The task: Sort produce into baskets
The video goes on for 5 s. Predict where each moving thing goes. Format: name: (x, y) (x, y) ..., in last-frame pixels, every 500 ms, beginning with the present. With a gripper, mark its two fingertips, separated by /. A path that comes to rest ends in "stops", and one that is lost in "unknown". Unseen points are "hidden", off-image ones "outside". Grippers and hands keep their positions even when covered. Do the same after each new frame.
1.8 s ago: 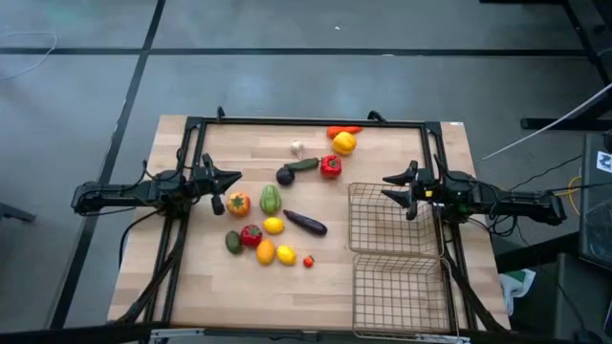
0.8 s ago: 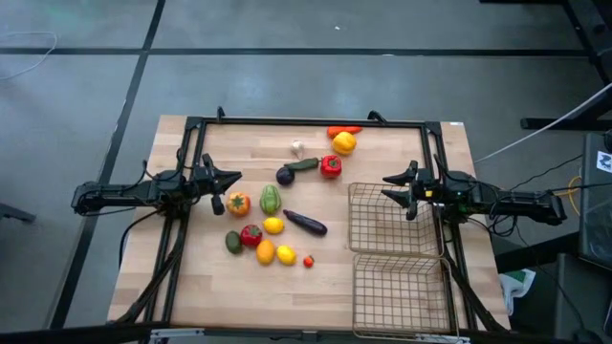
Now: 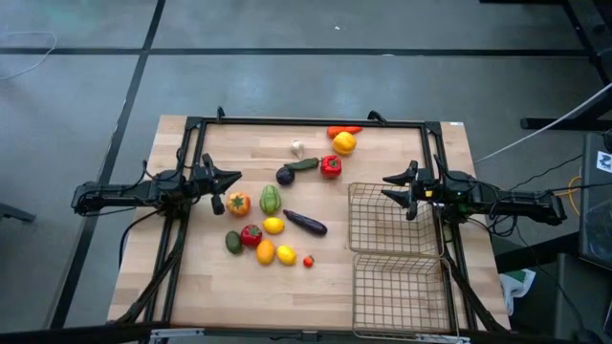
robot's left gripper: (242, 174)/(243, 176) (239, 164)/(243, 176) (237, 158)/(242, 177) (241, 159)/(250, 180) (235, 176)/(252, 189) (230, 186)/(247, 200) (228, 191)/(246, 203) (230, 198)/(247, 210) stops

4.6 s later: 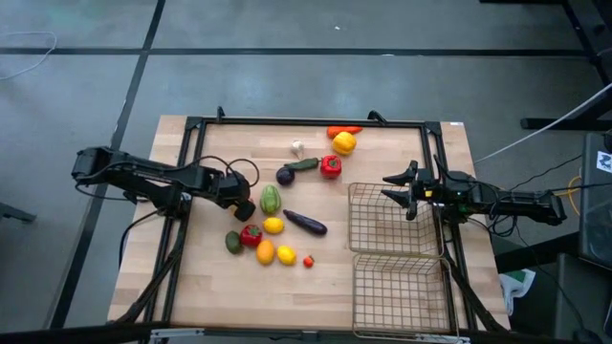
orange tomato with green stem: (239, 204) (240, 204) (242, 204) (253, 202) (276, 200) (302, 205) (332, 219) (367, 251) (386, 277) (383, 289) (383, 289)
robot's left gripper: (233, 200)/(249, 212) (233, 200)/(250, 212) (237, 201)/(252, 211) (245, 198)/(260, 209) (271, 195)/(282, 204) (295, 200)/(301, 209) (329, 213)/(333, 226) (367, 241)/(372, 260) (386, 272)/(392, 294) (378, 277)/(384, 300) (378, 276)/(384, 299)

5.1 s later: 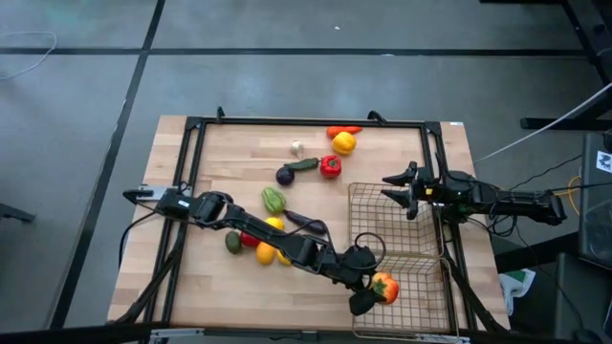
robot's left gripper: (378, 276)/(384, 299) (379, 276)/(384, 299) (379, 276)/(384, 300) (375, 274)/(378, 299) (374, 271)/(373, 298) (374, 270)/(374, 297) (374, 270)/(373, 297) stops
robot's right gripper: (381, 190)/(382, 180) (393, 216)/(386, 206) (401, 221)/(391, 213) (419, 215)/(410, 206) (408, 216)/(403, 209) stops

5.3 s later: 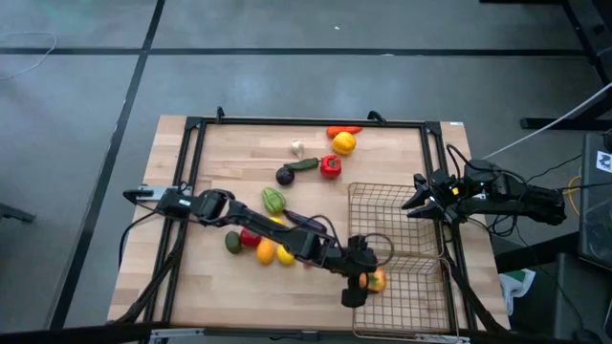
long purple eggplant: (306, 223) hidden hidden hidden (306, 223) (306, 223) (307, 222) (326, 216) (357, 205) (375, 213) (373, 219)
robot's left gripper: (377, 265)/(377, 293) (375, 246)/(376, 274) (339, 223)/(338, 250) (318, 212)/(317, 238) (312, 213)/(311, 235) (311, 217)/(311, 236) (312, 221)/(311, 232) (318, 213)/(319, 225) (364, 199)/(367, 211) (380, 207)/(384, 218) (379, 212)/(381, 224)
robot's right gripper: (406, 216)/(401, 209) (406, 216)/(401, 209) (407, 216)/(401, 209) (407, 215)/(401, 209) (402, 207)/(398, 201) (401, 206)/(398, 199) (401, 206)/(398, 199) (401, 206)/(398, 199) (402, 205)/(398, 198) (408, 198)/(403, 191) (408, 198)/(403, 191)

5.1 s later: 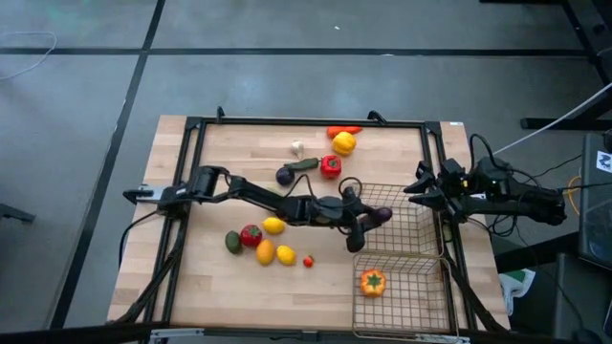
long purple eggplant: (373, 220) (371, 223) (371, 223) (372, 223) (372, 223) (375, 229) (378, 235) stops
robot's left gripper: (378, 213)/(381, 225) (375, 215)/(377, 228) (374, 215)/(377, 227) (375, 215)/(377, 227) (376, 215)/(378, 227) (376, 213)/(379, 225) (376, 211)/(380, 230) (384, 197)/(387, 219) (346, 178)/(349, 202) (301, 179)/(306, 201) (289, 185)/(294, 206)

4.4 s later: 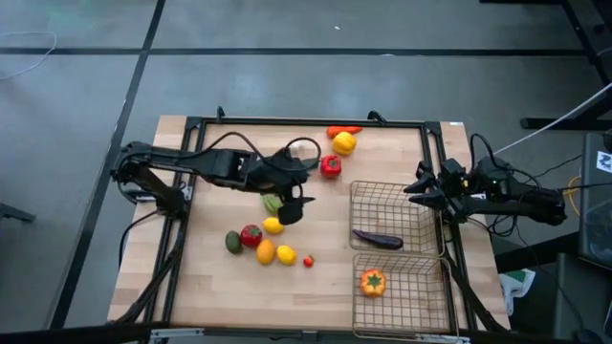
robot's left gripper: (309, 177)/(313, 199) (289, 184)/(294, 205) (288, 190)/(293, 211) (280, 195)/(285, 217) (270, 195)/(276, 217) (277, 203)/(283, 224) (271, 215)/(275, 238) (266, 225)/(268, 249) (263, 231)/(266, 255) (260, 228)/(262, 252) (254, 220)/(256, 244)
robot's right gripper: (408, 198)/(403, 191) (406, 192)/(402, 185) (389, 186)/(387, 178) (363, 188)/(365, 174) (348, 184)/(352, 168) (332, 188)/(336, 169) (320, 220)/(317, 201) (303, 250)/(303, 230) (289, 258)/(292, 239) (290, 260)/(293, 241) (284, 263)/(287, 244)

